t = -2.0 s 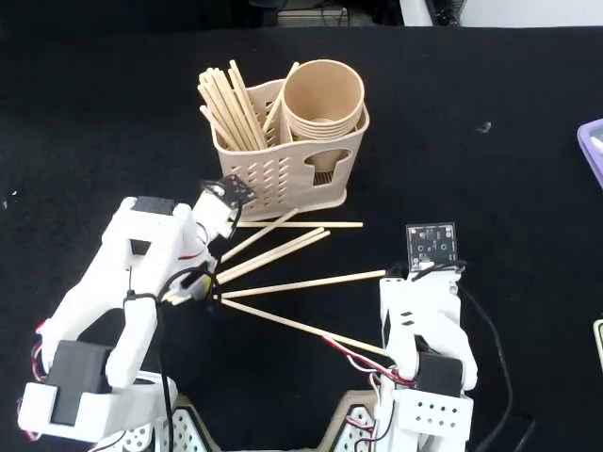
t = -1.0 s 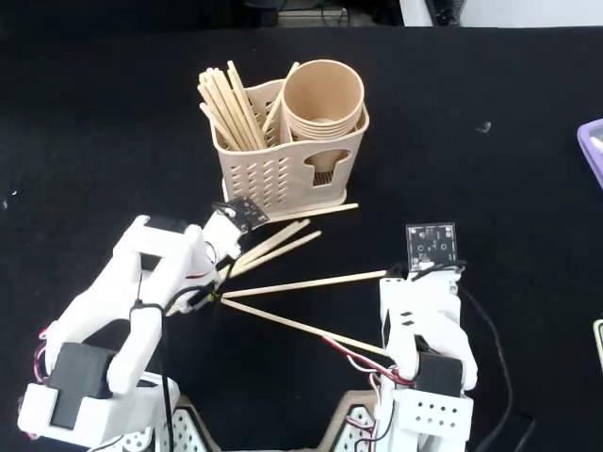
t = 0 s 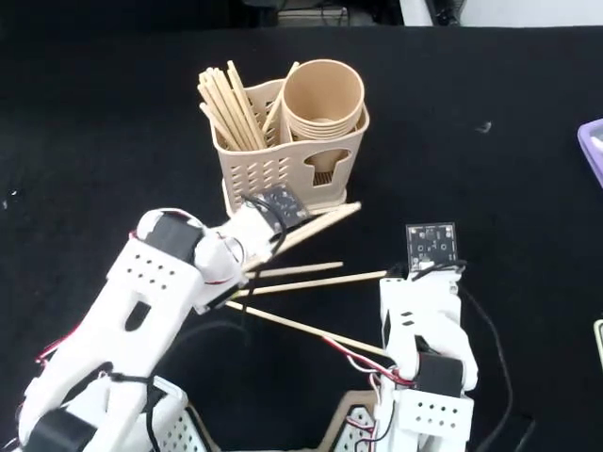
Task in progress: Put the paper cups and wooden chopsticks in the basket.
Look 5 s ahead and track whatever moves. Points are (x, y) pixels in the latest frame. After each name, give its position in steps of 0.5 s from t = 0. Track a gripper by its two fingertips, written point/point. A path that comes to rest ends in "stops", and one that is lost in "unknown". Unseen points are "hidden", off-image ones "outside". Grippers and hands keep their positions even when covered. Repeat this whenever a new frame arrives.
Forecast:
wooden chopstick: (281, 244) (288, 183) (264, 94) (208, 68) (226, 76) (255, 82) (274, 93) (279, 114) (281, 122) stops
wooden chopstick: (286, 245) (299, 178) (270, 89) (211, 66) (229, 73) (255, 78) (272, 83) (277, 89) stops
wooden chopstick: (256, 274) (264, 242) (252, 274) stops
left gripper: (239, 266)/(244, 273) (236, 216)/(241, 223) (220, 162)/(230, 167) (203, 82)/(220, 82) (220, 94)/(238, 93) (233, 102)/(252, 103) (214, 126)/(235, 126) (147, 173)/(169, 171) (150, 211)/(174, 208) (182, 222)/(206, 219) (196, 230)/(220, 227)

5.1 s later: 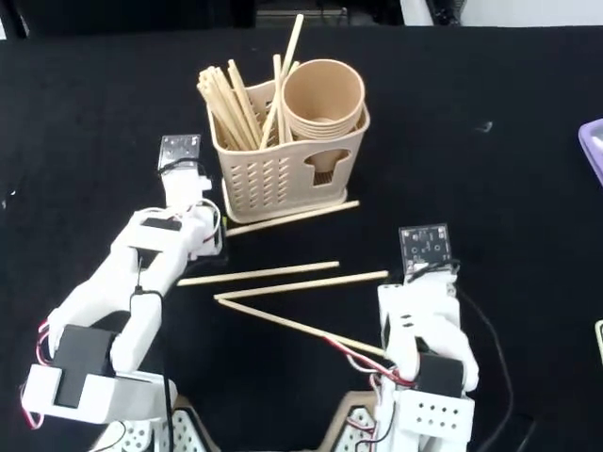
wooden chopstick: (281, 121) (294, 123) stops
wooden chopstick: (279, 90) (291, 92) stops
wooden chopstick: (279, 221) (282, 235) (282, 235) (283, 238) stops
beige plastic basket: (288, 154) (301, 155) stops
left gripper: (199, 232)/(223, 230) (196, 254)/(216, 262) (207, 250)/(229, 252) (204, 259)/(227, 263) (188, 261)/(209, 266) (154, 244)/(177, 240) (142, 241)/(164, 233) (135, 241)/(157, 232) stops
right gripper: (391, 278)/(400, 271) (391, 278)/(400, 271) (391, 278)/(400, 271) (391, 278)/(400, 271) (391, 277)/(400, 271) (378, 281)/(388, 272) (324, 307)/(336, 288) (295, 341)/(308, 308) (306, 319)/(323, 280) (299, 319)/(318, 275) (290, 316)/(307, 276)

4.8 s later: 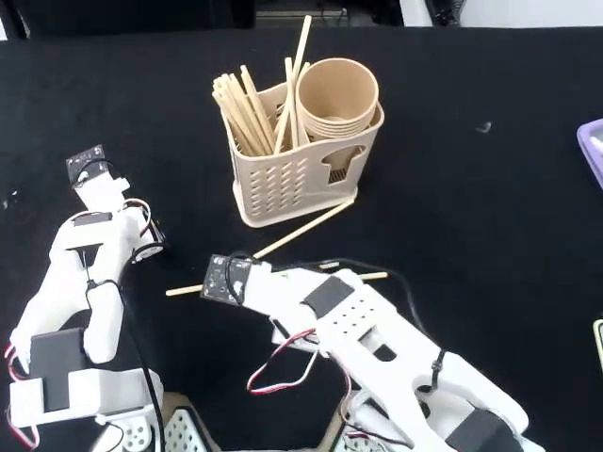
wooden chopstick: (253, 279) (255, 275) (257, 271) (263, 271) (283, 286) (290, 276) (286, 279) (286, 279) (286, 279) (285, 279) (283, 283)
wooden chopstick: (301, 286) (308, 285) (315, 284) (325, 287) (346, 304) (352, 300) (345, 293) (348, 295) (351, 297) (354, 299) (356, 300)
wooden chopstick: hidden hidden hidden (318, 286) (308, 296) (307, 286) (303, 269) (292, 289) (281, 309) (277, 317) (279, 316)
right gripper: (288, 321)/(307, 276) (293, 309)/(306, 277) (297, 297)/(306, 277) (303, 289)/(308, 280) (316, 300)/(320, 290) (315, 291)/(319, 281) (320, 298)/(333, 271) (311, 310)/(326, 278) (302, 323)/(319, 285) (299, 329)/(316, 291) (298, 329)/(313, 297)

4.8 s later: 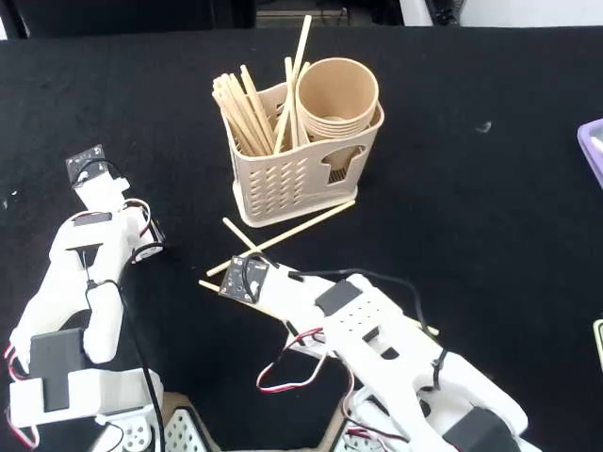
wooden chopstick: (291, 92) (291, 92) (291, 92) (291, 92) (291, 92) (291, 92) (291, 92) (288, 97) (275, 116) stops
wooden chopstick: (285, 279) (278, 291) (271, 302) (271, 284) (280, 225) (294, 108) (257, 69) (260, 88) (251, 146) stops
wooden chopstick: (279, 316) (278, 316) (277, 316) (277, 289) (283, 229) (297, 119) (259, 76) (262, 92) (253, 142) stops
left gripper: (135, 241)/(157, 232) (135, 241)/(157, 232) (135, 241)/(157, 232) (135, 241)/(157, 232) (135, 241)/(157, 232) (135, 241)/(157, 232) (135, 241)/(157, 232) (135, 241)/(157, 232) (138, 241)/(161, 232) (155, 241)/(178, 235) (207, 244)/(229, 245)
right gripper: (299, 330)/(316, 294) (296, 327)/(308, 302) (294, 324)/(301, 310) (299, 302)/(304, 294) (308, 252)/(316, 245) (298, 139)/(316, 134) (247, 68)/(264, 62) (262, 85)/(279, 77) (292, 125)/(325, 111) (346, 282)/(368, 264) (348, 315)/(368, 294)

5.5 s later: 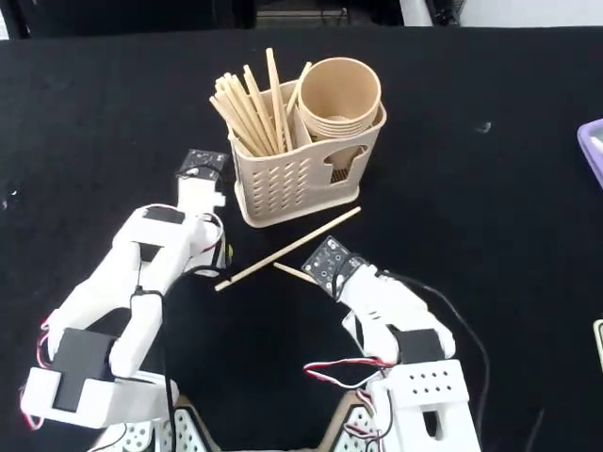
wooden chopstick: (288, 249) (288, 249) (288, 249) (288, 248) (288, 246) (296, 251) (294, 243) (282, 186) (266, 117) (263, 74) (275, 78)
left gripper: (204, 252)/(230, 252) (183, 273)/(208, 275) (202, 282)/(225, 292) (226, 284)/(248, 302) (235, 277)/(254, 294) (252, 274)/(259, 281) (245, 271)/(251, 277) (247, 216)/(254, 219) (250, 147)/(260, 149) (258, 102)/(269, 102) (269, 99)/(282, 100)
right gripper: (348, 315)/(368, 294) (348, 315)/(368, 294) (348, 314)/(368, 293) (348, 313)/(368, 292) (348, 313)/(368, 292) (351, 309)/(372, 289) (368, 292)/(390, 277) (377, 283)/(399, 272) (385, 278)/(407, 268) (390, 274)/(411, 266) (390, 274)/(411, 266)

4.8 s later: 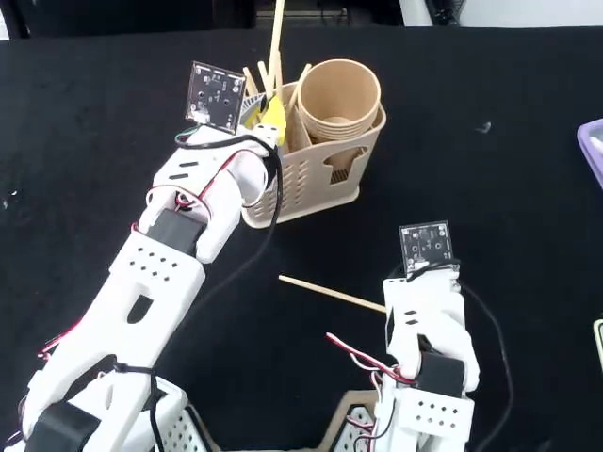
wooden chopstick: (272, 72) (279, 88) (285, 105) (283, 115) (275, 122) (270, 126) stops
wooden chopstick: (360, 302) (360, 302) (360, 302) (360, 302) (360, 302) (360, 302) (360, 302) (360, 302) (361, 305) (358, 236) (351, 158)
left gripper: (266, 95)/(276, 95) (275, 105)/(290, 106) (284, 114)/(304, 118) (239, 136)/(261, 138) (159, 166)/(182, 164) (130, 239)/(153, 234) (137, 256)/(159, 250) stops
right gripper: (390, 274)/(411, 266) (390, 274)/(411, 266) (390, 274)/(411, 266) (389, 276)/(410, 267) (387, 278)/(407, 269) (389, 284)/(411, 273) (349, 304)/(367, 282) (337, 309)/(349, 281) (336, 304)/(341, 292) (338, 231)/(348, 224) (336, 143)/(353, 139)

